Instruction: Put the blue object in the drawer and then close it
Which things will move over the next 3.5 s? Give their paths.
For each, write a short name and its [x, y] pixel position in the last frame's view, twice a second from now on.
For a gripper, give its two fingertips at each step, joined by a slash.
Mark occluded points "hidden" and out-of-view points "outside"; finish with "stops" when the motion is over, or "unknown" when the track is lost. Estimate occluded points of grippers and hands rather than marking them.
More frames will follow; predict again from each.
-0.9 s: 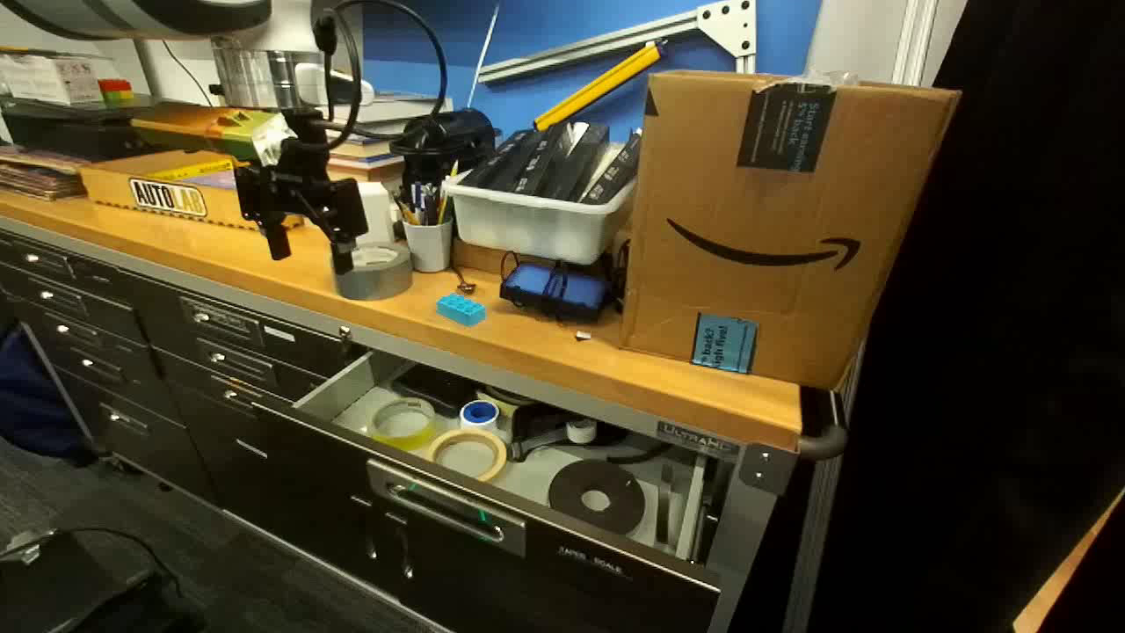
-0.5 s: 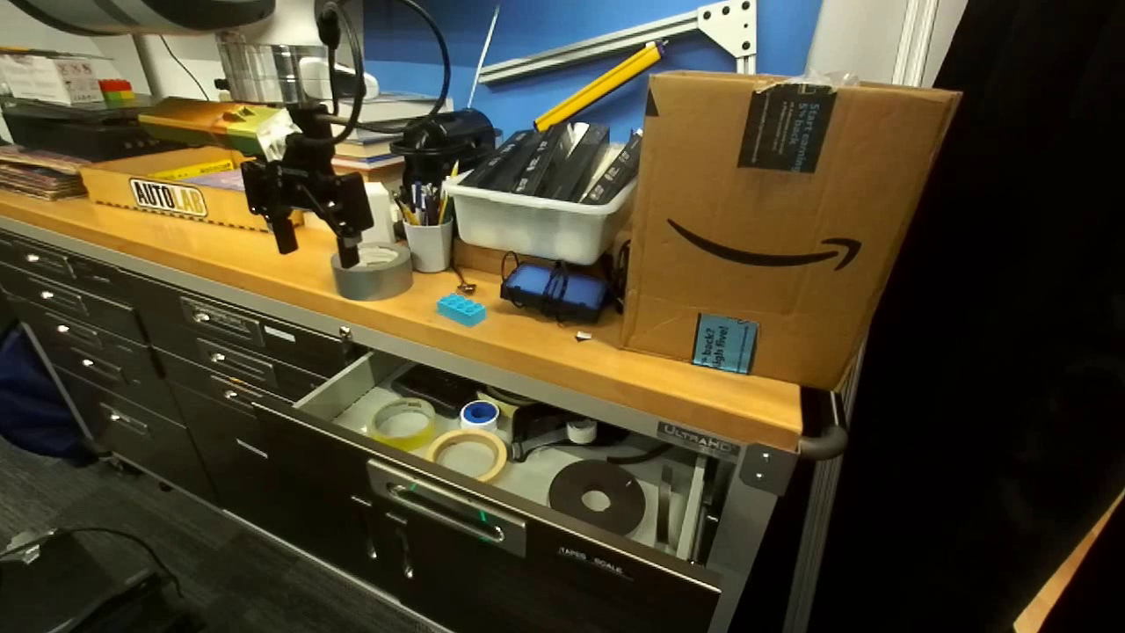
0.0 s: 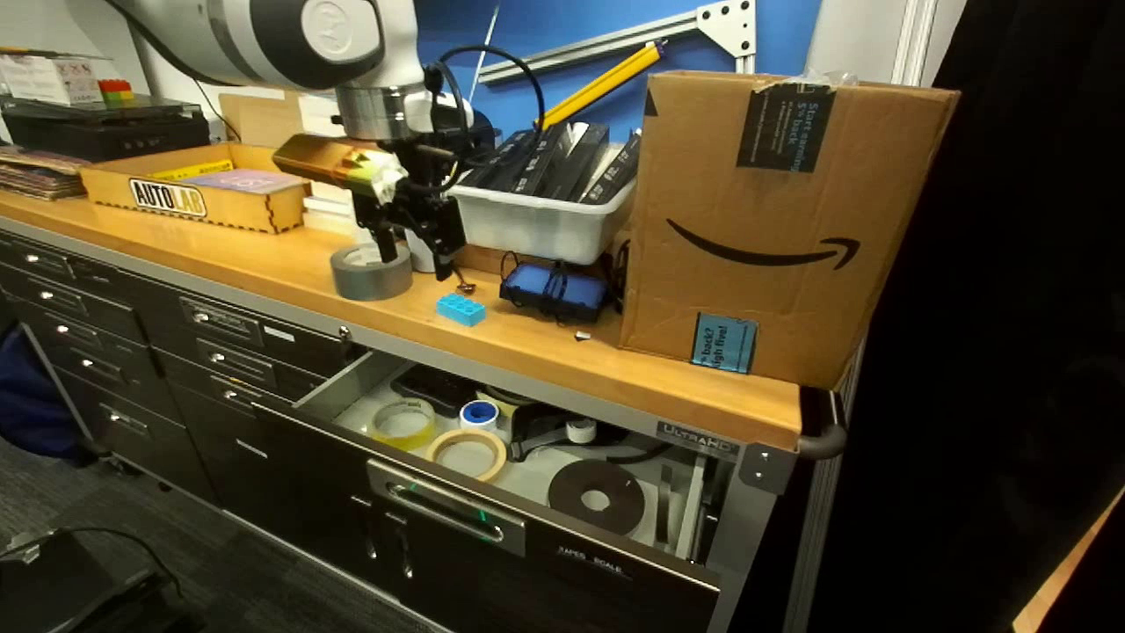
blue toy brick: [461, 309] [461, 309] [453, 361] [445, 417] [451, 446] [468, 451] hidden hidden
black drawer with metal handle: [496, 482] [496, 482] [496, 482] [496, 482] [496, 482] [496, 482] [509, 464] [535, 430]
gripper: [443, 277]/[392, 262] [482, 311]/[435, 294] [488, 323]/[454, 309] [463, 378]/[428, 359] [440, 453]/[393, 420] [417, 510]/[364, 468] [439, 497]/[391, 468] [473, 425]/[435, 403]

